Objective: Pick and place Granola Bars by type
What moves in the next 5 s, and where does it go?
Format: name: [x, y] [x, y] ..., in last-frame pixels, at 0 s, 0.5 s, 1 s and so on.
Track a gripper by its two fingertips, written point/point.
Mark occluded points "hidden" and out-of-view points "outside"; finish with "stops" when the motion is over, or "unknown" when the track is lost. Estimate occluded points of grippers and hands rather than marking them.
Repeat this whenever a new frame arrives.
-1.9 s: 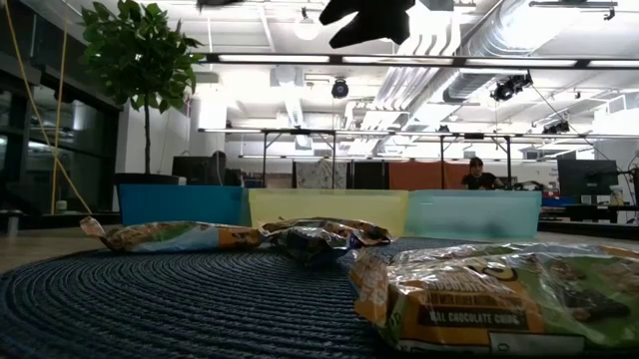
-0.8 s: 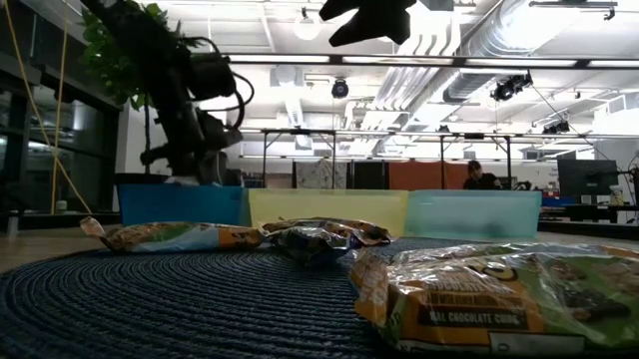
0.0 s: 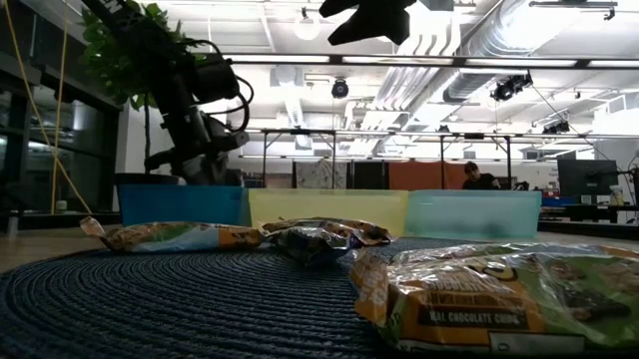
robot's left gripper: [210, 190]/[219, 188] [228, 177]/[244, 171] [260, 71]/[269, 55] outside outside outside outside stops
robot's right gripper: [320, 15]/[329, 39] [321, 16]/[329, 40] [326, 21]/[334, 44] outside/[368, 21] outside/[410, 1] [322, 45]/[355, 102] [262, 35]/[290, 81] [294, 97]/[325, 121] [288, 155]/[330, 170] [272, 156]/[334, 176] [254, 227]/[331, 253]

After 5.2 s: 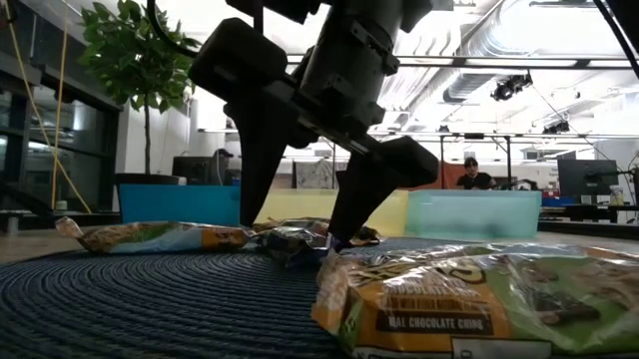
orange, green and blue granola bar: [157, 237] [157, 237] [150, 237] [144, 237] [140, 237] stops
robot's right gripper: [249, 228]/[325, 255] [251, 230]/[327, 256] [269, 237]/[318, 253] [280, 242]/[307, 251] [291, 243]/[299, 246] [282, 169]/[287, 172] [254, 18]/[257, 23] outside outside outside outside

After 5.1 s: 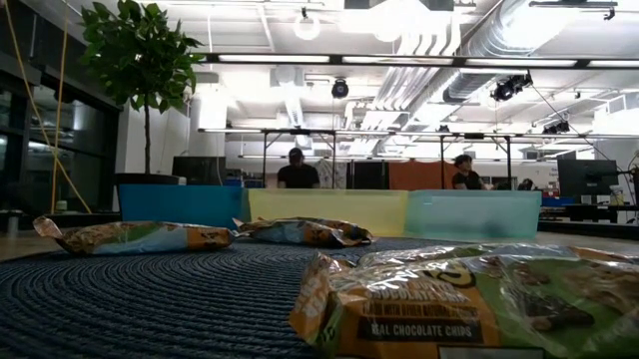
silver and blue granola bar: hidden hidden hidden hidden [229, 68] [222, 99] [210, 150] [203, 181] hidden hidden hidden
robot's left gripper: outside outside outside outside [252, 2]/outside [218, 93]/[225, 90] [216, 154]/[223, 151] [207, 183]/[214, 181] [207, 183]/[220, 179] [247, 155]/[258, 146] [278, 28]/[279, 8]
robot's right gripper: outside outside outside outside [324, 13]/[335, 37] [338, 26]/[349, 48] [339, 27]/[350, 48] [344, 32]/[354, 52] [346, 35]/[357, 54] [348, 36]/[358, 55] [352, 33]/[360, 55]

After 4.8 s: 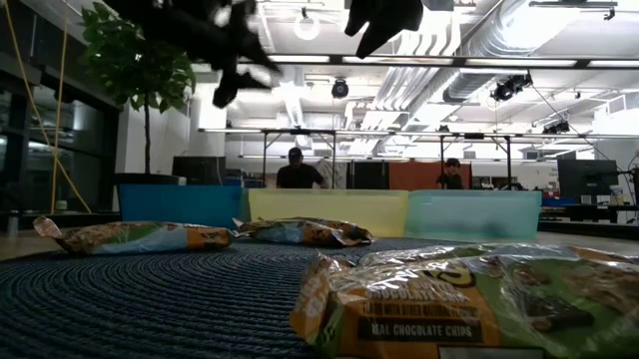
robot's left gripper: [277, 86]/[282, 71] outside outside outside outside outside [123, 27]/outside [127, 34]/[112, 8] [154, 50]/[147, 36] [154, 74]/[147, 65] [160, 82]/[154, 75]
robot's right gripper: [349, 36]/[359, 55] [366, 5]/[365, 41] outside outside [526, 6]/[462, 77] [548, 30]/[468, 116] [558, 47]/[478, 123] [509, 94]/[443, 151] [451, 104]/[410, 158] [536, 205]/[476, 241] [474, 223]/[429, 242]

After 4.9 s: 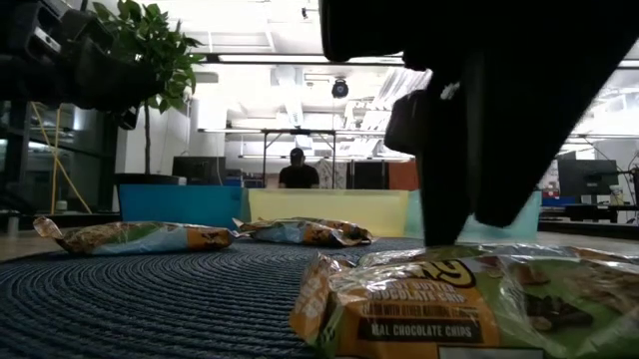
orange and light blue granola bar: [491, 265] [488, 262] [485, 259] [482, 254] [467, 182] [346, 35] [294, 12] hidden hidden [332, 24] [324, 94]
orange and green granola bar: [471, 307] [468, 308] [464, 309] [455, 312] stops
robot's right gripper: [492, 219]/[441, 244] [455, 252]/[409, 255] [456, 311]/[407, 286] [440, 305]/[417, 293] [398, 196]/[388, 200] [275, 1]/[280, 14] outside/[272, 4] outside outside outside [305, 87]/[309, 90]

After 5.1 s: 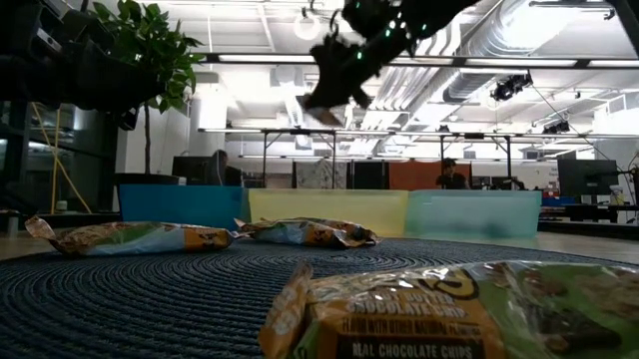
orange and light blue granola bar: [321, 112] [346, 153] [370, 195] [375, 206] hidden hidden hidden hidden hidden hidden hidden
robot's right gripper: [305, 103]/[309, 106] [324, 158]/[329, 161] [351, 191]/[358, 193] [361, 212]/[368, 213] [354, 209]/[368, 211] [325, 104]/[334, 117] outside outside outside outside outside

